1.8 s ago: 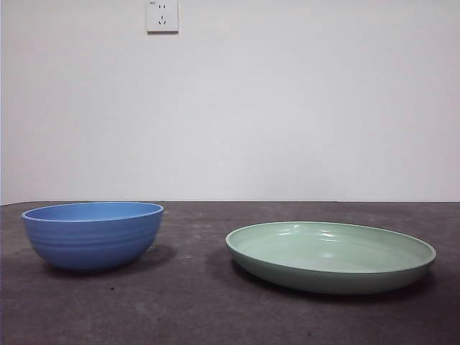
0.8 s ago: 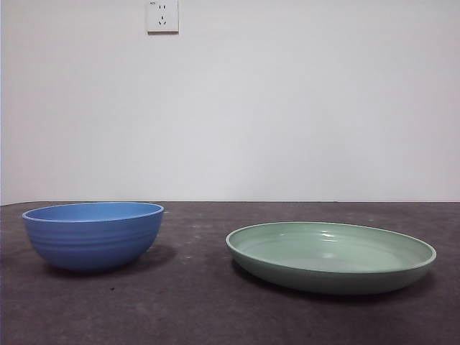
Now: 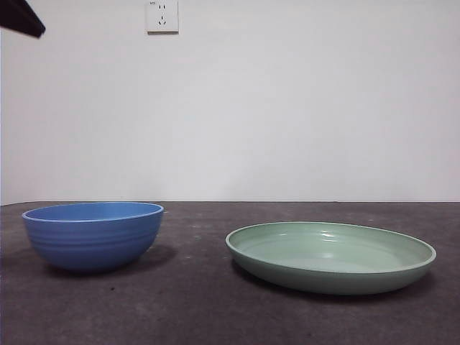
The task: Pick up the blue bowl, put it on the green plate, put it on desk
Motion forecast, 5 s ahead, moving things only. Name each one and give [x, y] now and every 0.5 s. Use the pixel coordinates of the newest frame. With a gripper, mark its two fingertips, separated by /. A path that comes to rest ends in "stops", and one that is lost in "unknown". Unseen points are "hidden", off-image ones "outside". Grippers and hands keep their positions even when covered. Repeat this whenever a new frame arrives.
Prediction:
blue bowl: [93, 236] [93, 236] [93, 236] [93, 236] [93, 236] [93, 236] [93, 236] [93, 236] [109, 204] [143, 166] [244, 148]
left gripper: [40, 37]/[45, 29] [58, 22]/[67, 9] [58, 39]/[89, 0] [55, 45]/[96, 0] [20, 110]/[85, 69] [2, 190]/[72, 153] [9, 231]/[84, 195] [29, 252]/[58, 235] [52, 217]/[66, 208] [92, 172]/[100, 168] [195, 158]/[201, 154]

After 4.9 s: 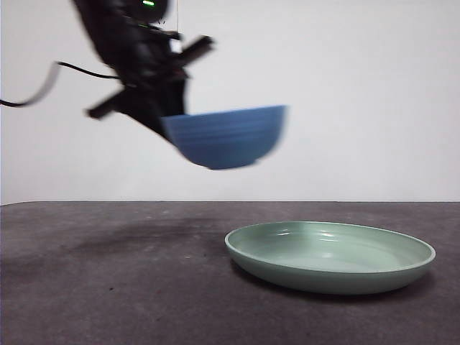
blue bowl: [224, 137] [320, 193] [321, 233] stops
left gripper: [178, 147]/[183, 143] [262, 200]/[270, 196] [261, 231]/[272, 228] [239, 194]/[305, 168] [223, 114]/[287, 75] outside outside outside outside outside outside
right gripper: outside outside outside outside outside outside outside outside [438, 135]/[459, 162] [405, 209]/[453, 234] [389, 244]/[429, 259]

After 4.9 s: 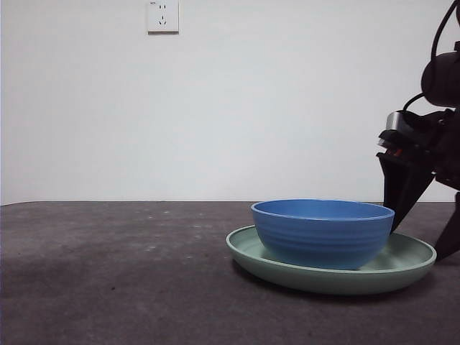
blue bowl: [323, 234] [318, 234] [288, 190] [207, 175] [187, 232] [193, 236] stops
green plate: [331, 258] [327, 258] [297, 212] [213, 196] [194, 254] [197, 260] stops
right gripper: [387, 238]/[435, 259] [394, 257]/[413, 256] [362, 206]/[380, 202] [287, 190]/[303, 186] [272, 238]/[293, 238] [272, 203]/[322, 225] [321, 85]/[391, 115] outside outside outside outside

